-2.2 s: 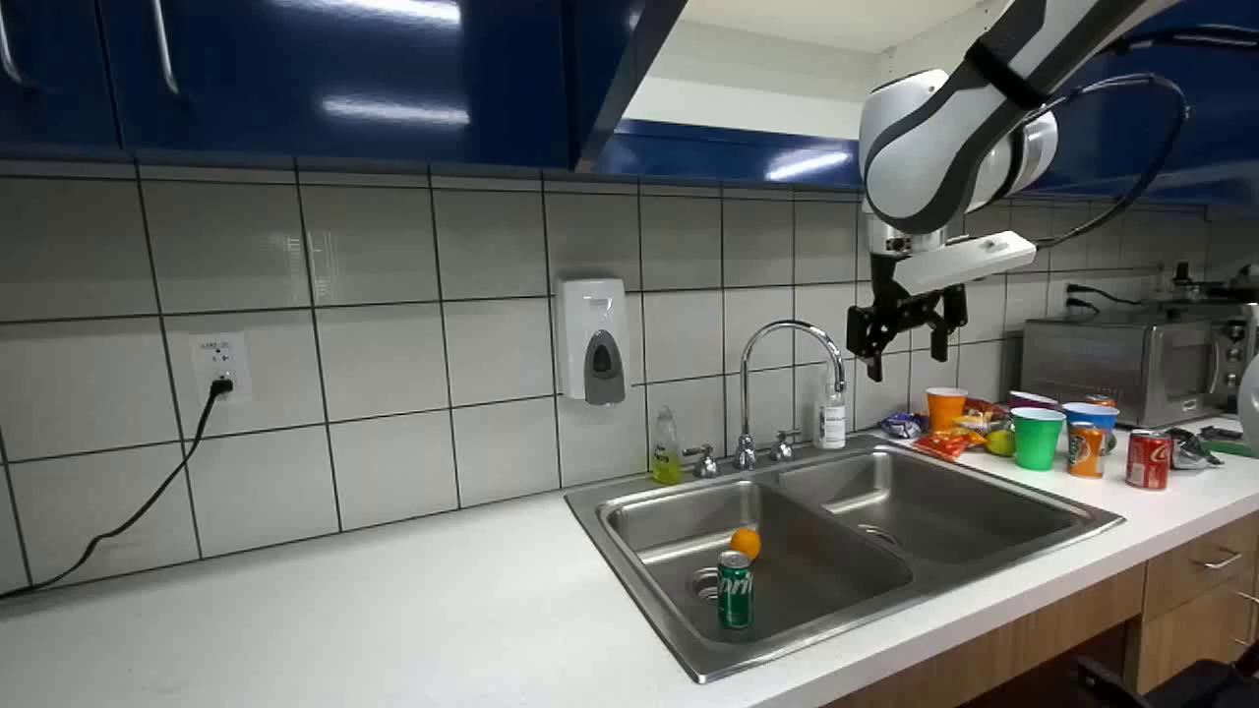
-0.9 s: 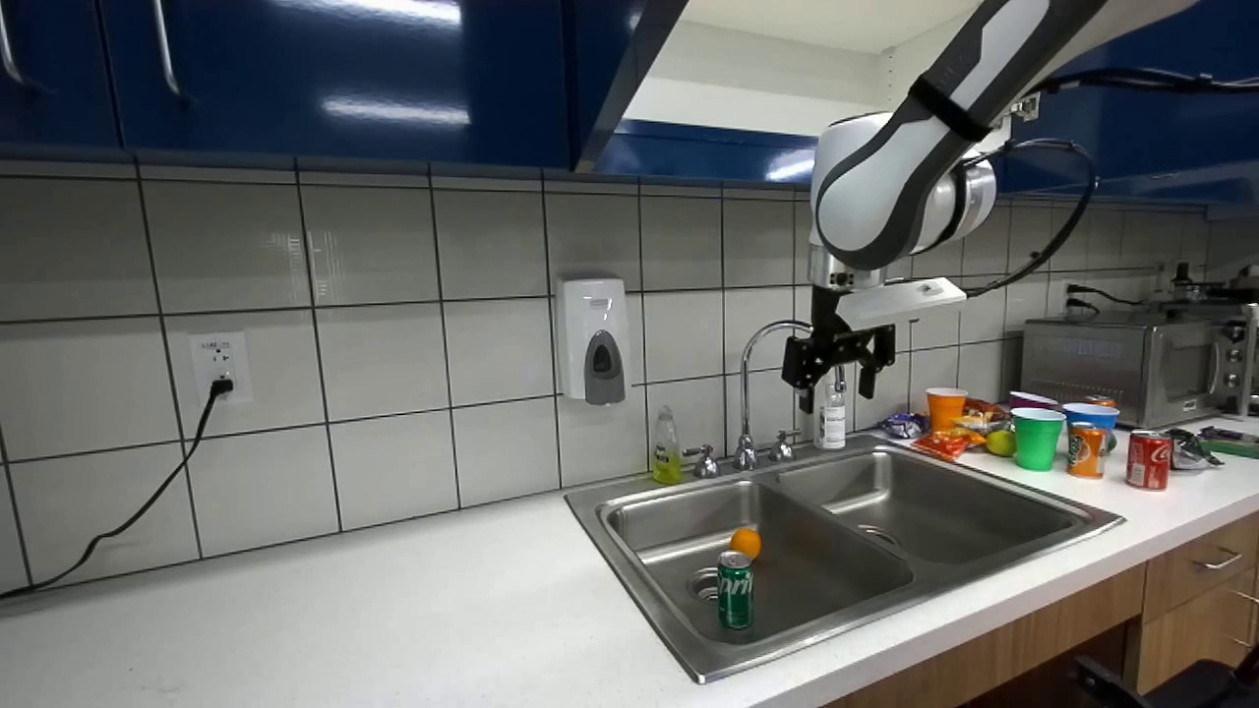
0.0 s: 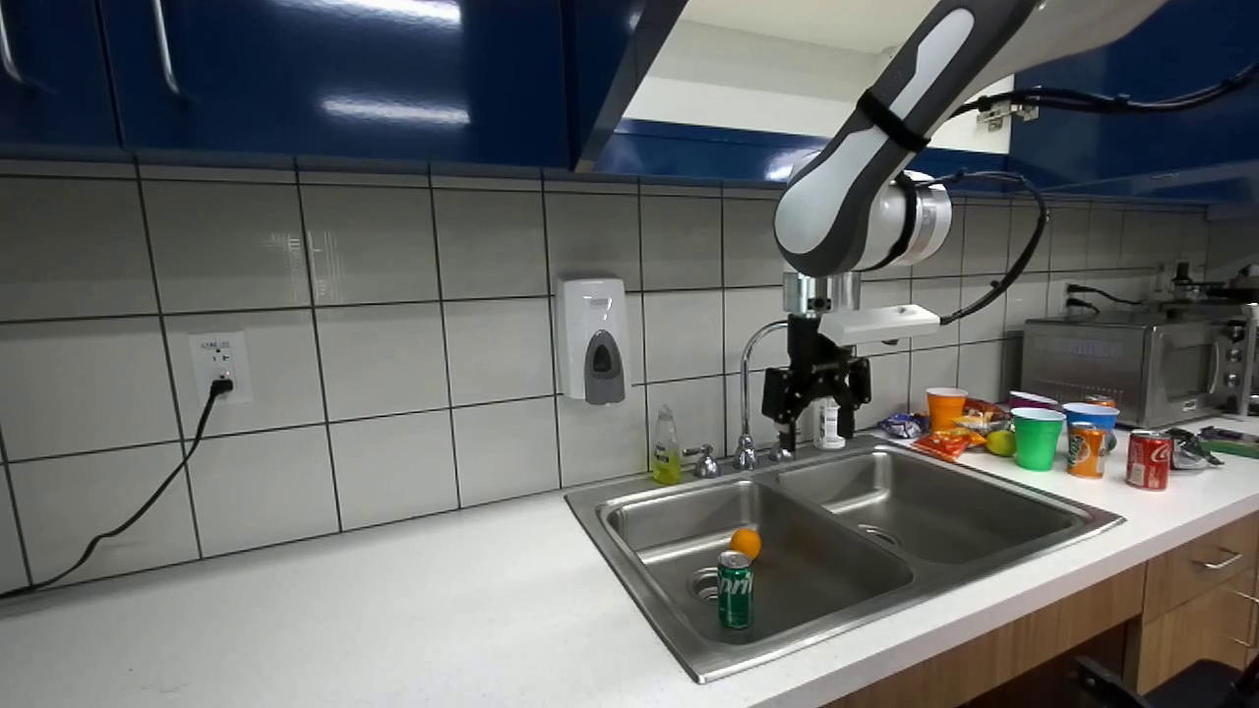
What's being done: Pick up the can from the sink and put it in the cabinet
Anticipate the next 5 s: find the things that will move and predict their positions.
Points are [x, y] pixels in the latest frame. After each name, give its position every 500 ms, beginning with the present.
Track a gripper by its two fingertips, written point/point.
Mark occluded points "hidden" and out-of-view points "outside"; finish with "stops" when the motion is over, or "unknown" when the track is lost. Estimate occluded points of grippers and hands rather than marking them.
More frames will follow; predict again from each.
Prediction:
gripper: [841, 436]/[791, 450] [847, 456]/[797, 471] [850, 487]/[802, 505] [844, 516]/[798, 537] [832, 546]/[785, 570] [818, 558]/[770, 580] [804, 564]/[756, 586] [799, 574]/[750, 597] [800, 585]/[750, 608] [793, 588]/[743, 609] [781, 588]/[730, 606]

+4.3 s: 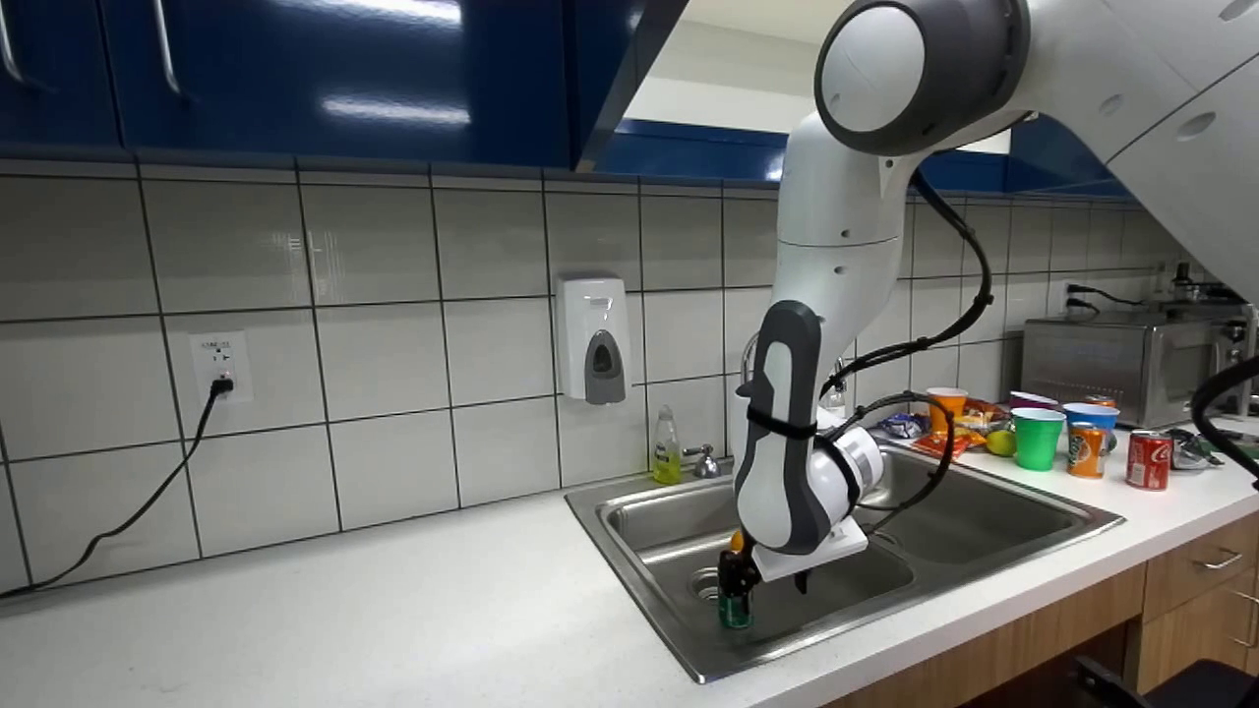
gripper: [798, 588]/[747, 610] [784, 587]/[732, 606] [784, 590]/[732, 608] [783, 587]/[731, 604] [777, 583]/[726, 599] [772, 579]/[722, 596] [770, 578]/[720, 595] stops

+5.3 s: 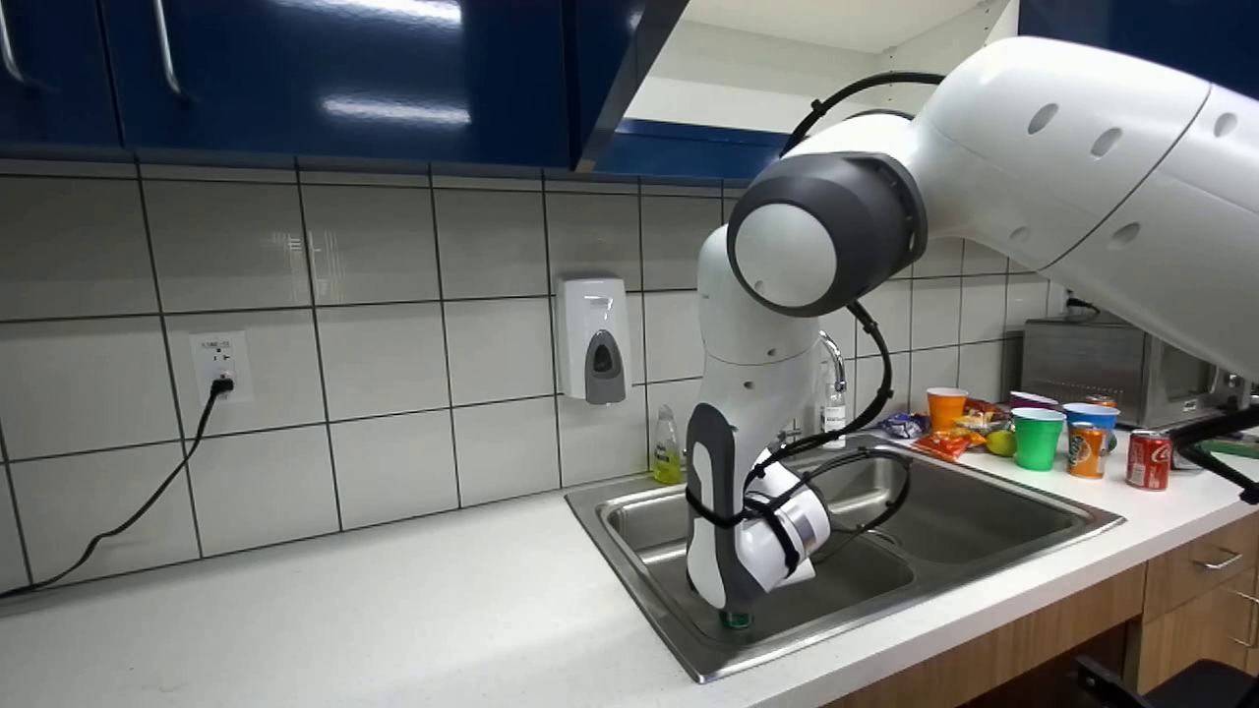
green Sprite can: [734, 590] [734, 590] [734, 590] [738, 588] [745, 586] [742, 568] [738, 547] [751, 536] [767, 525] [781, 515] [795, 505]
gripper: [759, 575]/[711, 594] [758, 571]/[711, 589] [749, 576]/[717, 588] [749, 576]/[717, 588] [759, 574]/[726, 587] [762, 555]/[731, 568] [753, 537]/[722, 550] [758, 522]/[727, 536] [774, 513]/[744, 528] [792, 500]/[763, 517] [804, 490]/[772, 508]

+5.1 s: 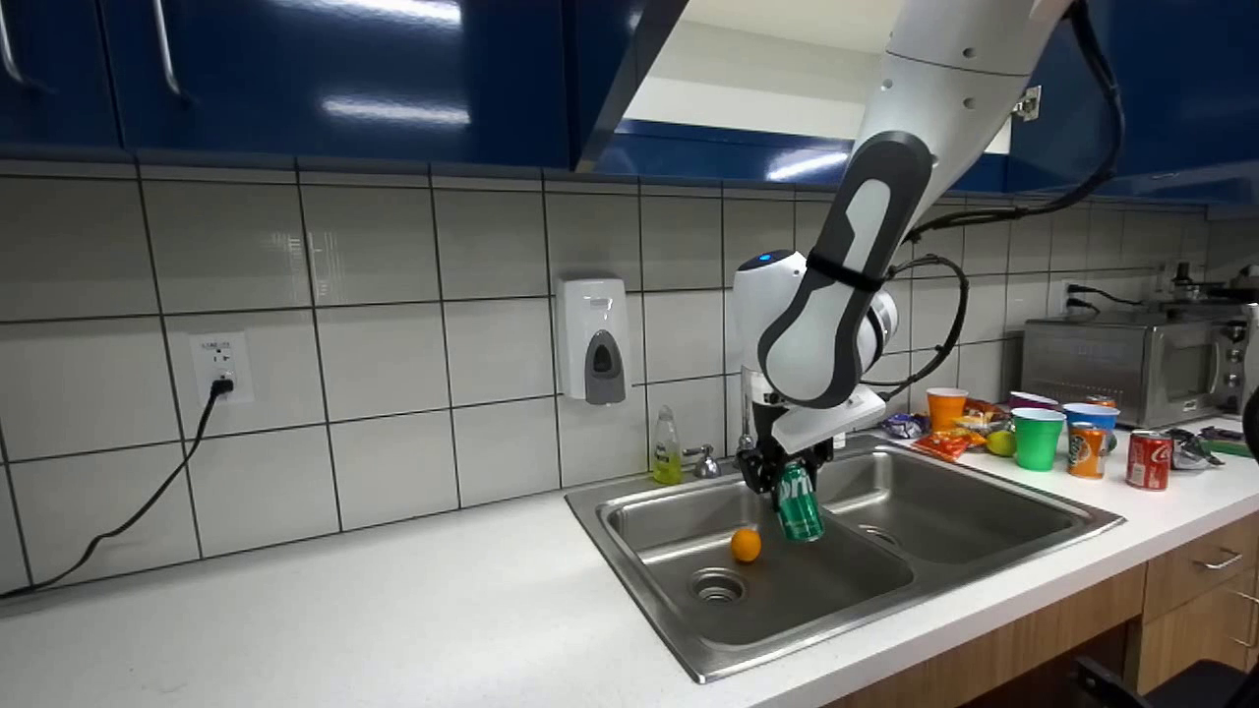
green Sprite can: [797, 503] [813, 491] [820, 460] [825, 439] [828, 415] [830, 394] [835, 374] [843, 346] [844, 317] [840, 293] [850, 265]
gripper: [807, 489]/[775, 507] [826, 479]/[792, 497] [834, 451]/[797, 468] [839, 432]/[799, 447] [843, 409]/[803, 423] [842, 390]/[800, 404] [851, 369]/[808, 383] [858, 342]/[815, 355] [859, 313]/[816, 326] [854, 291]/[812, 304] [867, 262]/[824, 276]

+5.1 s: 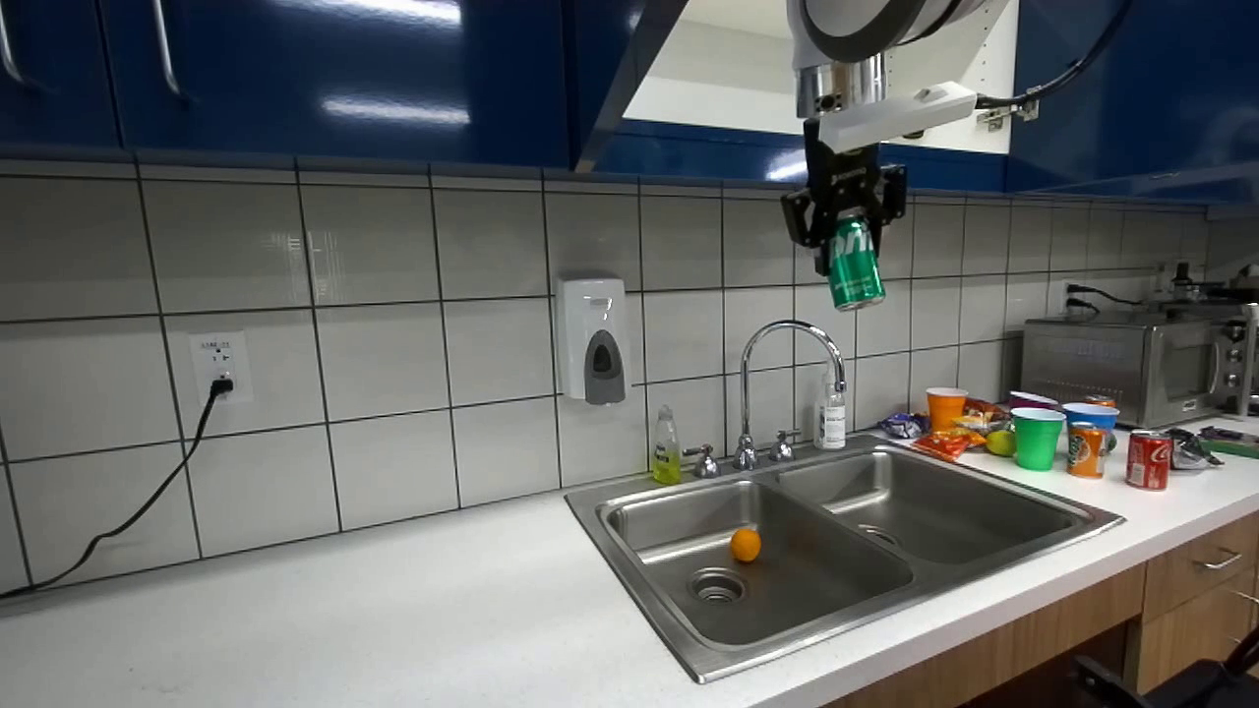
green Sprite can: [852, 262] [859, 238] [861, 221] [864, 207] [864, 196] [860, 198] [849, 204] [844, 194] [840, 177] [834, 160] [833, 154]
gripper: [869, 258]/[826, 273] [876, 232]/[832, 247] [877, 217]/[833, 232] [881, 204]/[837, 220] [881, 192]/[837, 208] [877, 193]/[833, 209] [865, 202]/[822, 216] [861, 192]/[819, 206] [857, 175]/[815, 187] [852, 158]/[810, 171] [849, 142]/[807, 155]

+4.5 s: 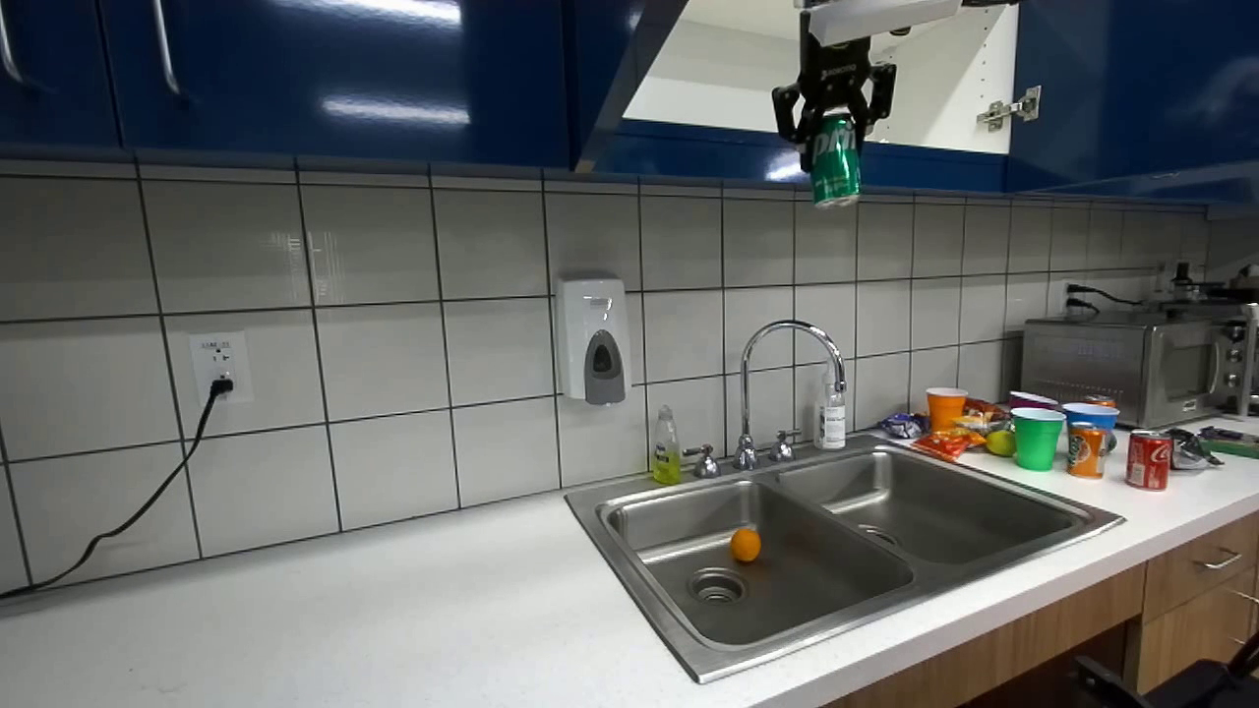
green Sprite can: [834, 159] [833, 154] [833, 149] [832, 144] [830, 143] [827, 140] [817, 111] [808, 91] [798, 72] [791, 59] [789, 64]
gripper: [852, 157]/[810, 170] [849, 142]/[807, 154] [849, 140]/[806, 152] [849, 140]/[806, 152] [848, 142]/[806, 154] [845, 139]/[803, 150] [837, 110]/[795, 120] [827, 91]/[786, 100] [818, 65]/[777, 73] stops

